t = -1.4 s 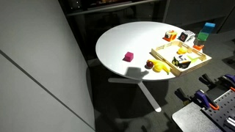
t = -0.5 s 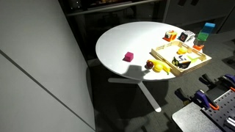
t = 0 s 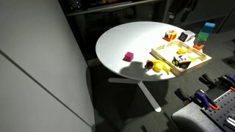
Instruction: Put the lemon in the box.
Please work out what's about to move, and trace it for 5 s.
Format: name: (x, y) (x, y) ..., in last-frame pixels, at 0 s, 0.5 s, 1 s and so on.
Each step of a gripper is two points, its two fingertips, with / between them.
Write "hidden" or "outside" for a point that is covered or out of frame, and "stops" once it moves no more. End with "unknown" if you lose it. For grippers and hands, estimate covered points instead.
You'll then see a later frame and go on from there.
gripper: (183, 22)/(171, 24) (179, 38)/(170, 41) (178, 46)/(171, 50) (178, 46)/(171, 51) (175, 50)/(167, 55) (173, 55)/(166, 62) (172, 60)/(165, 67) (169, 60)/(162, 67) (165, 61)/(158, 67) (163, 65)/(158, 71) (161, 68)/(159, 70)

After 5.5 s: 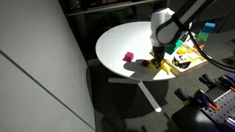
yellow lemon: (153, 65) (154, 67) (156, 69) (158, 71) (162, 71) (165, 72) stops
gripper: (159, 66)/(158, 68) (160, 60)/(154, 66) (160, 59)/(153, 65) (160, 62)/(153, 68) (160, 63)/(153, 70) (162, 65)/(155, 71) (164, 66)/(157, 72) (167, 67)/(160, 73) (172, 67)/(165, 74) stops

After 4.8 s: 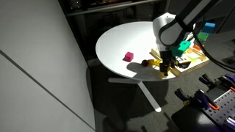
yellow lemon: (165, 72) (165, 72) (165, 72) (164, 71) (164, 67) (164, 58) (170, 57) (172, 58) (170, 59) (167, 58) (166, 55)
gripper: (174, 68)/(167, 75) (172, 68)/(166, 75) (170, 68)/(164, 75) (168, 70)/(163, 75) (166, 66)/(161, 71) (167, 58)/(162, 62) (179, 49)/(171, 53) (185, 43)/(173, 47) (190, 41)/(177, 45) (194, 36)/(180, 41) (195, 30)/(181, 34)

